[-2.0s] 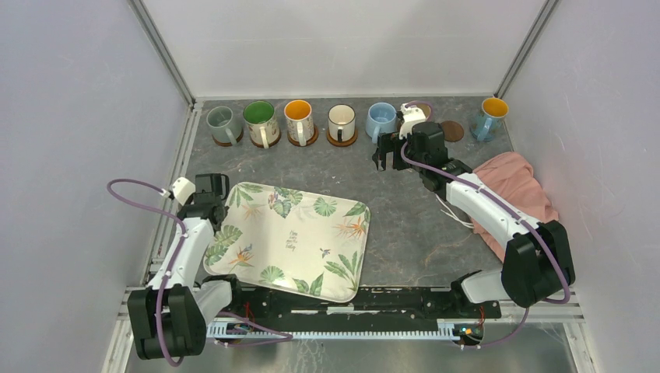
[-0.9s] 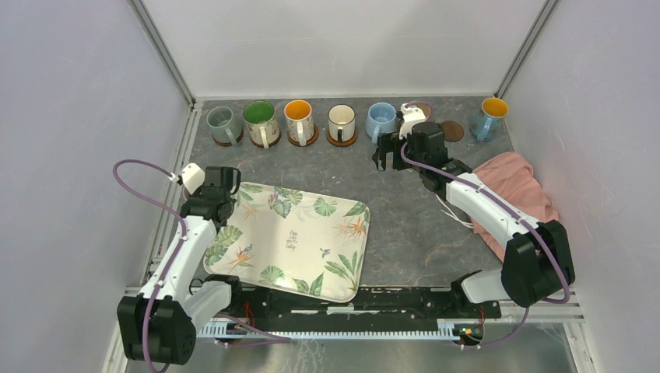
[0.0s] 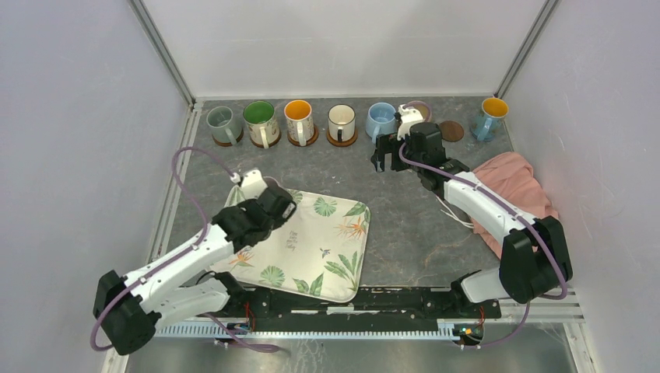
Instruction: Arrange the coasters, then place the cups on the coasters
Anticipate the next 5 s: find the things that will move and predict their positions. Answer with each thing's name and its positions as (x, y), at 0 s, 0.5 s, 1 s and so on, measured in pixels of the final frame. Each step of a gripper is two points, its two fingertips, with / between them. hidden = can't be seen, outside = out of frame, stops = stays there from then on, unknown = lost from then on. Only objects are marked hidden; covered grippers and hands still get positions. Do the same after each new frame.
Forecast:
mauve mug: (268, 194) (297, 210) (303, 211) (307, 211) stops
robot's left gripper: (271, 215)/(276, 213) (299, 232)/(303, 231) (307, 230)/(312, 229) (308, 228)/(316, 225) (306, 226)/(317, 223) (299, 227)/(313, 222) (270, 210)/(296, 198) (253, 203)/(282, 191) (248, 200)/(277, 189) stops
robot's right gripper: (372, 158)/(398, 152) (371, 159)/(396, 153) (370, 160)/(396, 154) (368, 161)/(394, 155) (368, 165)/(394, 158) (360, 171)/(386, 163) (333, 214)/(357, 199) (308, 234)/(332, 216) (307, 232)/(331, 215) (323, 225)/(346, 210) (321, 229)/(341, 213)

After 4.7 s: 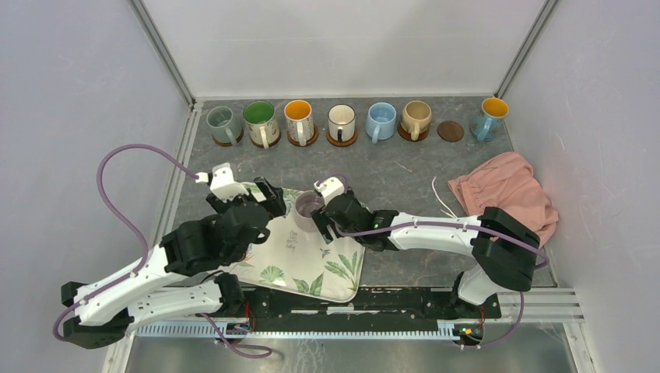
mauve mug: (308, 210) (308, 210) (308, 210) (308, 210) (310, 210) (319, 205) (356, 186) (408, 168) (441, 152) (450, 128) (453, 118)
robot's right gripper: (322, 226)/(343, 211) (319, 232)/(338, 216) (317, 233)/(333, 219) (320, 227)/(324, 224) (323, 227)/(327, 224) (330, 223)/(334, 220) (369, 203)/(373, 200) (414, 185)/(419, 185) (443, 172)/(448, 172) (450, 144)/(455, 145) (452, 129)/(456, 130)

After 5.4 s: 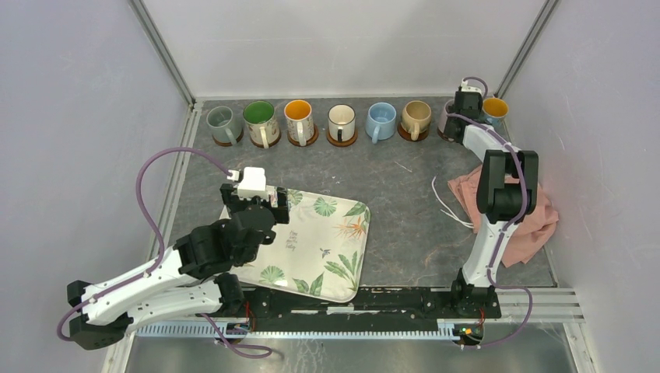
robot's left gripper: (248, 191)/(283, 193) (249, 191)/(283, 193) (249, 191)/(283, 194) (250, 192)/(284, 194) (250, 192)/(284, 194) (250, 192)/(285, 194) (252, 191)/(286, 194) (258, 191)/(292, 194) (280, 190)/(313, 194) (291, 190)/(323, 194) (287, 191)/(320, 192)
robot's right gripper: (452, 131)/(456, 132) (450, 134)/(454, 135) (451, 134)/(456, 135) (451, 135)/(456, 135) (451, 135)/(455, 136) (450, 130)/(459, 132) (449, 121)/(466, 125) (442, 123)/(470, 129) (410, 160)/(440, 159) (402, 183)/(431, 179) (402, 185)/(430, 181)

